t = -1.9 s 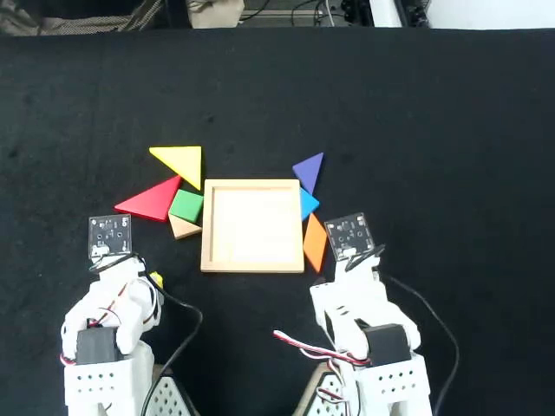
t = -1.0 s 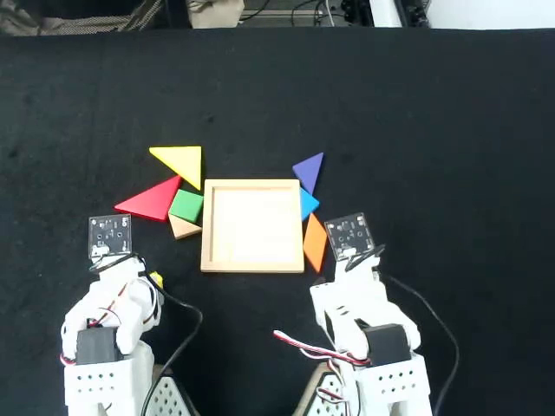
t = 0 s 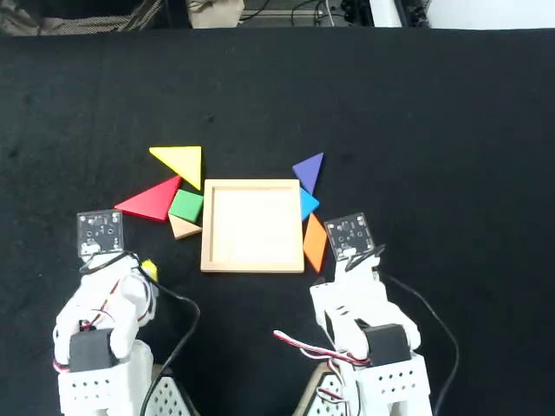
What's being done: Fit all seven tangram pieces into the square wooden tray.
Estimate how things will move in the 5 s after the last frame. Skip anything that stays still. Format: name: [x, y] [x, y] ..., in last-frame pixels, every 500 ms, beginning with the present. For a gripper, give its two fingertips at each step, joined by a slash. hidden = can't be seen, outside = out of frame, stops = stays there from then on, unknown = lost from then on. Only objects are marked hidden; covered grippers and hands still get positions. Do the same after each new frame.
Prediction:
yellow large triangle: [182, 163] [182, 163] [182, 163] [182, 163] [182, 163] [182, 163] [182, 163] [176, 168] [166, 175] stops
left gripper: [120, 260]/[148, 261] [121, 240]/[159, 240] [122, 220]/[169, 220] [123, 195]/[175, 195] [124, 163]/[174, 165] [147, 142]/[187, 154] [154, 126]/[196, 130] [153, 129]/[196, 133] [152, 143]/[191, 159] [138, 133]/[187, 145] [128, 150]/[196, 149]
right gripper: [320, 278]/[349, 271] [324, 247]/[359, 240] [328, 216]/[370, 209] [329, 201]/[375, 193] [326, 210]/[371, 200] stops

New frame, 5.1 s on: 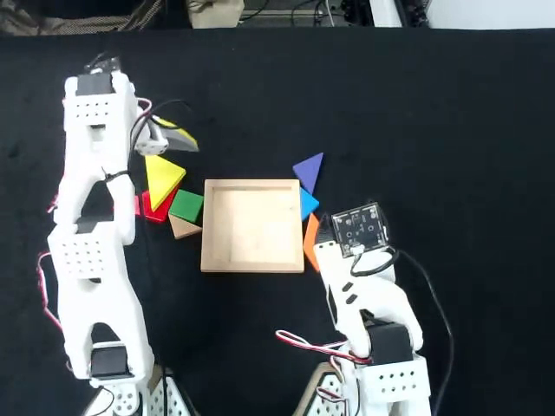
yellow large triangle: [162, 177] [162, 177] [162, 177] [162, 177] [161, 177] [161, 177] [160, 176] [160, 176] [157, 173] [176, 179] [211, 214]
left gripper: [126, 153]/[198, 150] [133, 169]/[202, 165] [136, 171]/[204, 166] [138, 171]/[200, 168] [141, 172]/[195, 170] [142, 172]/[193, 171] [142, 172]/[191, 172] [143, 172]/[189, 172] [142, 169]/[187, 170] [162, 174]/[208, 178] [198, 209]/[244, 207]

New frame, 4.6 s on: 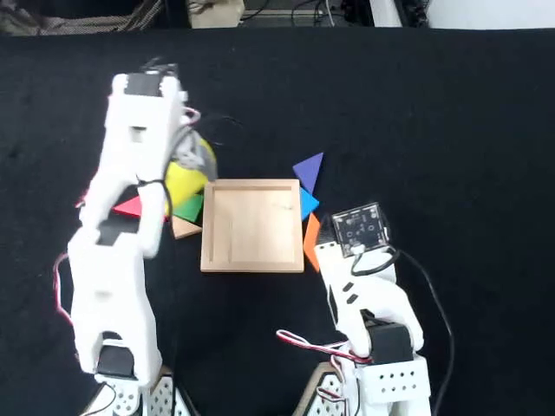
yellow large triangle: [181, 180] [219, 223] [222, 222] [225, 221] [228, 221] [230, 221] [233, 221] [216, 222] [199, 223] stops
red large triangle: [153, 202] [153, 202] [153, 202] [153, 202] [153, 202] [153, 202] [153, 202] [141, 199] [130, 197] [126, 196] [126, 196]
green square piece: [186, 205] hidden hidden hidden hidden hidden [186, 205] hidden hidden [160, 205] [160, 205]
tan small triangle: [182, 227] [182, 227] hidden hidden hidden hidden hidden hidden [150, 228] stops
square wooden tray: [252, 225] [252, 225] [252, 225] [252, 225] [252, 225] [252, 225] [251, 225] [238, 228] [224, 230] stops
left gripper: [167, 175]/[213, 180] [206, 218]/[251, 213] [209, 216]/[257, 212] [213, 215]/[262, 211] [220, 214]/[274, 212] [228, 213]/[289, 214] [236, 211]/[304, 216] [228, 207]/[296, 214] [220, 203]/[288, 213] [216, 209]/[269, 218] [217, 216]/[260, 224]

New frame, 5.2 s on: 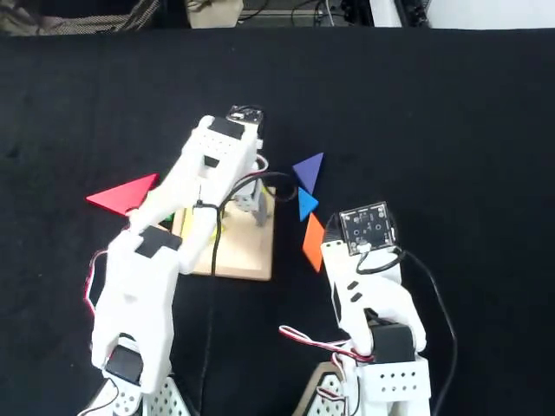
yellow large triangle: [199, 225] [215, 216] stops
square wooden tray: [224, 231] [239, 217] stops
left gripper: [218, 217]/[261, 226] [231, 201]/[277, 205] [242, 199]/[274, 205] [239, 209]/[255, 214] [235, 200]/[250, 205] [205, 166]/[223, 174] [148, 171]/[174, 197] [90, 177]/[126, 219] [99, 179]/[128, 226] [112, 180]/[136, 227] [119, 182]/[139, 218]

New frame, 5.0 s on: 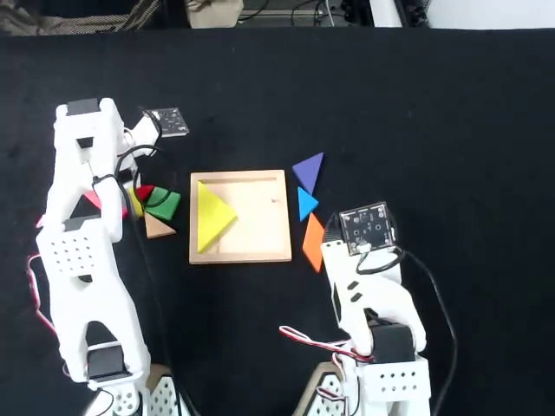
red large triangle: [120, 198] [116, 199] [114, 198] [110, 193] [107, 181] [125, 150] [153, 169] [198, 187] [248, 202] [250, 209] [252, 217]
left gripper: [119, 182]/[139, 218] [101, 184]/[120, 229] [99, 188]/[118, 231] [97, 183]/[114, 222] [91, 166]/[106, 200] [102, 143]/[121, 170] [136, 155]/[174, 160] [181, 183]/[225, 185] [229, 213]/[274, 217] [228, 218]/[274, 221] [228, 222]/[275, 225]
right gripper: [334, 213]/[381, 205] [334, 213]/[381, 205] [334, 213]/[381, 205] [334, 213]/[381, 205] [334, 213]/[381, 205] [334, 213]/[381, 205] [346, 210]/[395, 204] [359, 206]/[407, 204] [371, 202]/[418, 204] stops

